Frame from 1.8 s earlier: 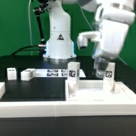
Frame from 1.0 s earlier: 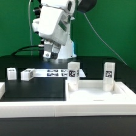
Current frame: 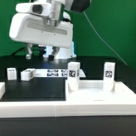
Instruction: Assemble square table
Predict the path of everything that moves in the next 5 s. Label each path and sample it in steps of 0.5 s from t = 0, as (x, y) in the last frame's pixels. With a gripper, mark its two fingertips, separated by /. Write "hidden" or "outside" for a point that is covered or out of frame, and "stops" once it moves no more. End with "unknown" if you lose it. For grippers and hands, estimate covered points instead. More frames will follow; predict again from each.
gripper: (31, 59)/(49, 61) (32, 61)/(53, 63) (27, 62)/(47, 63) (24, 64)/(44, 64) (16, 66)/(34, 66) (19, 66)/(37, 66) (18, 68)/(36, 67) (17, 70)/(35, 69) (15, 71)/(32, 72) (14, 71)/(30, 72) (15, 71)/(32, 73)

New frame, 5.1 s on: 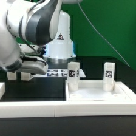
white table leg: (28, 74) (28, 74) (28, 74) (28, 74) (27, 75) (27, 75) (27, 69) (26, 69) (27, 67) (27, 67) (30, 66)
gripper: (15, 71)/(32, 73) (16, 73)/(33, 73) (16, 74)/(33, 75) (18, 76)/(35, 77) (22, 76)/(31, 77) (22, 76)/(30, 76) (24, 68)/(32, 69) (21, 71)/(29, 72) (22, 66)/(31, 67) (20, 66)/(29, 67) (17, 64)/(28, 66)

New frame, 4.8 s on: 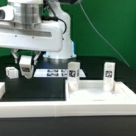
white table leg: (26, 67) (35, 66) (41, 65) (54, 65) (71, 65) (89, 67) (98, 71) (107, 72) (119, 74) (120, 75) (120, 79)
gripper: (20, 63)/(30, 64) (22, 64)/(32, 66) (33, 60)/(44, 61) (57, 56)/(68, 57) (67, 57)/(79, 58) (85, 57)/(97, 57) (90, 62)/(102, 63) (105, 63)/(117, 63) (115, 64)/(127, 64) (115, 66)/(127, 66) (115, 70)/(127, 70)

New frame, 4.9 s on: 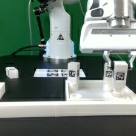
white table leg: (120, 78) (120, 80) (121, 82) (122, 82) (122, 82) (122, 82) (123, 82) (125, 82) stops
gripper: (115, 69)/(127, 69) (116, 71)/(128, 71) (117, 74)/(129, 74) (118, 74)/(130, 74) (118, 73)/(130, 73) (118, 73)/(130, 74) (119, 74)/(131, 74) (114, 74)/(135, 74) (112, 73)/outside (113, 65)/outside (110, 68)/(135, 69)

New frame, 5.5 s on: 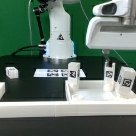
white table leg: (126, 82) (126, 82) (126, 82) (125, 82) (123, 82) (122, 82) (122, 82) (121, 82) (122, 82) (124, 82) (125, 83)
gripper: (113, 67)/outside (110, 68)/outside (111, 69)/outside (112, 72)/outside (117, 73)/(131, 74) (118, 73)/(130, 74) (118, 72)/(129, 75) (118, 72)/(126, 75) (119, 72)/(124, 74) (127, 72)/(129, 75) (125, 72)/(130, 76)

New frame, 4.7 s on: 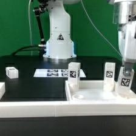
white table leg: (125, 82) (125, 83) (125, 83) (125, 83) (125, 83) (123, 83) (120, 82) (120, 82) (120, 83) (121, 83) (122, 83)
white square tabletop: (97, 93) (97, 93) (97, 93) (97, 93) (97, 93) (96, 93) (94, 92) (95, 92) (95, 93) stops
gripper: (127, 72)/(128, 75) (122, 71)/(132, 77) (118, 71)/(135, 77) (113, 72)/outside (112, 73)/outside (114, 74)/(130, 76) (116, 74)/(128, 76) (116, 74)/(127, 76) (118, 74)/(125, 76) (119, 73)/(123, 76) (122, 74)/(123, 76)

